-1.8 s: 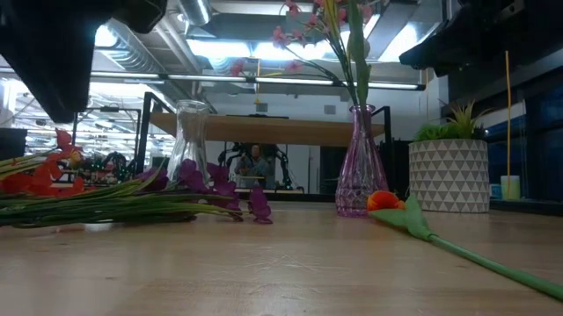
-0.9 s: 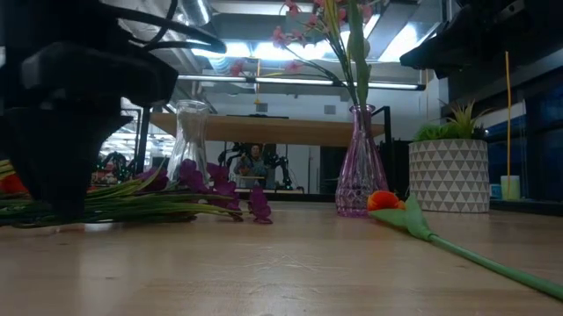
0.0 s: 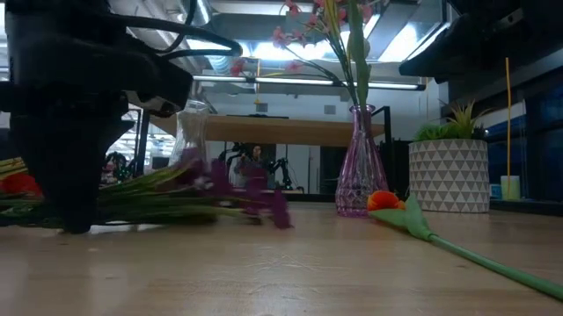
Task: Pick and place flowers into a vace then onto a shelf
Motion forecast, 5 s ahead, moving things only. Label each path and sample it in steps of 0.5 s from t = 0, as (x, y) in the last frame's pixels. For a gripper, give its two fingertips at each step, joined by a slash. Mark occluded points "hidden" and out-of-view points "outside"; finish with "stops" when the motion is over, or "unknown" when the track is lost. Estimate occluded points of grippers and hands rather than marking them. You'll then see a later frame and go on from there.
purple flower bunch: (161, 197) (186, 122) (211, 48) (91, 35) (120, 40) (161, 38) (180, 31) (193, 26) (195, 25) (198, 22) (200, 20)
clear glass vase: (188, 156) (188, 156) (188, 156) (188, 156) (188, 156) (188, 156) (188, 156) (189, 156) (190, 156) (201, 157) (204, 157)
robot's left gripper: (72, 231)/(75, 234) (50, 199)/(49, 200) (124, 106)/(124, 105) outside outside (189, 14)/(187, 12) (213, 4)/(212, 1) outside (211, 0)/outside (214, 8)/(214, 7) outside
robot's right gripper: (401, 63)/(400, 64) (400, 60)/(399, 60) (400, 59)/(400, 60) (401, 50)/(400, 51) (400, 47)/(399, 48) (398, 42)/(397, 43) (395, 29)/(394, 31) stops

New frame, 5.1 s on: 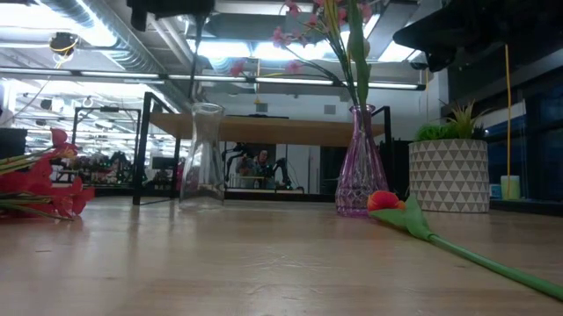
purple flower bunch: (201, 19) (205, 23) (210, 33) (216, 51) (219, 62) (220, 70) (221, 78) stops
robot's left gripper: (212, 5)/(213, 4) (220, 11)/(221, 10) (218, 42)/(219, 41) (228, 62)/(228, 62) (230, 73)/(231, 72) (224, 74)/(227, 72) (220, 84)/(226, 81) (216, 75)/(222, 71) (197, 63)/(201, 58) (172, 43)/(169, 34) (117, 55)/(116, 54)

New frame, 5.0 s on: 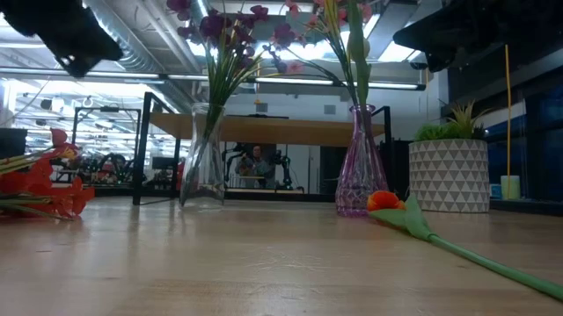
red flower bunch: (35, 182) (35, 182) (35, 182) (35, 182) (35, 182) (35, 182) (35, 182) (35, 182) (40, 180) (54, 155) (77, 87)
robot's left gripper: (121, 55)/(120, 54) (31, 39)/(31, 38) outside outside outside outside outside outside outside outside outside

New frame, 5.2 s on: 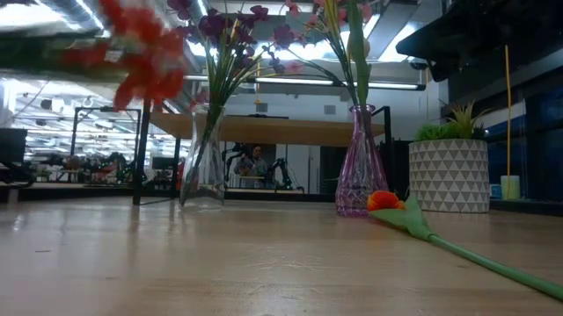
red flower bunch: (88, 55) hidden hidden (48, 28) (79, 28) (129, 27) (171, 23) (195, 18) (201, 21) (206, 23) (204, 29)
robot's left gripper: outside outside outside outside outside outside outside outside (212, 13)/(212, 12) (218, 30)/(218, 29) (209, 39)/(209, 39)
robot's right gripper: (398, 40)/(397, 41) (398, 40)/(397, 41) (398, 39)/(397, 41) (397, 41)/(397, 42) (393, 45)/(392, 47) (393, 45)/(392, 47) (381, 57)/(381, 58) stops

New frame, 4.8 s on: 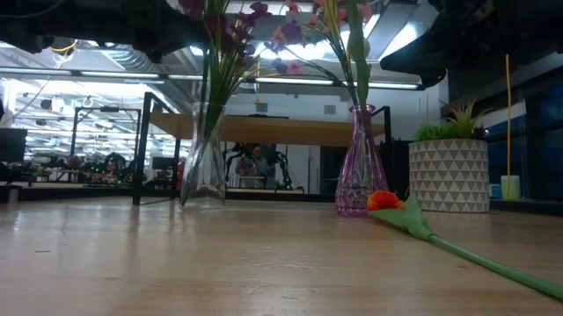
red flower bunch: (209, 25) (196, 35) (195, 40) (197, 54) (193, 63) (187, 72) stops
robot's left gripper: (214, 32)/(214, 31) (200, 50)/(200, 49) (201, 57)/(201, 56) (205, 77)/(205, 76) (204, 82)/(205, 79) (200, 85)/(202, 83) (191, 80)/(191, 77) (177, 72)/(174, 68) (146, 77)/(139, 71) (105, 72)/(105, 72) (93, 76)/(93, 76)
robot's right gripper: (381, 58)/(381, 59) (381, 57)/(381, 58) (381, 56)/(381, 57) (381, 56)/(381, 57) (381, 56)/(381, 57) (381, 56)/(381, 57) (381, 57)/(381, 58) (381, 56)/(381, 58) (379, 34)/(379, 36) (388, 32)/(388, 32) (428, 59)/(428, 59)

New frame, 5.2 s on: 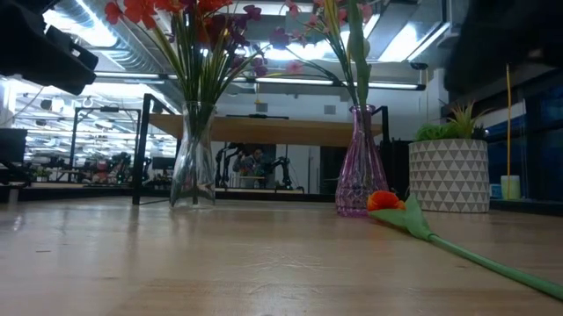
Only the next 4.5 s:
orange tulip: (442, 241) (442, 241) (442, 241) (442, 241) (442, 241) (442, 242) (443, 226) (444, 198) (419, 68) (416, 46)
robot's left gripper: (92, 79)/(92, 79) (89, 76)/(89, 76) (89, 77)/(88, 76) (89, 77)/(88, 77) (89, 77)/(88, 77) (87, 77)/(87, 77) (88, 77)/(87, 77) (88, 77)/(87, 77) (92, 77)/(87, 75) (103, 51)/(86, 39)
robot's right gripper: (452, 80)/(452, 81) (449, 167)/(453, 169) (393, 181)/(420, 186) (415, 190)/(447, 194) (402, 210)/(435, 214) (396, 219)/(429, 221) (412, 237)/(433, 236) (424, 200)/(425, 200) (411, 72)/(411, 72) outside

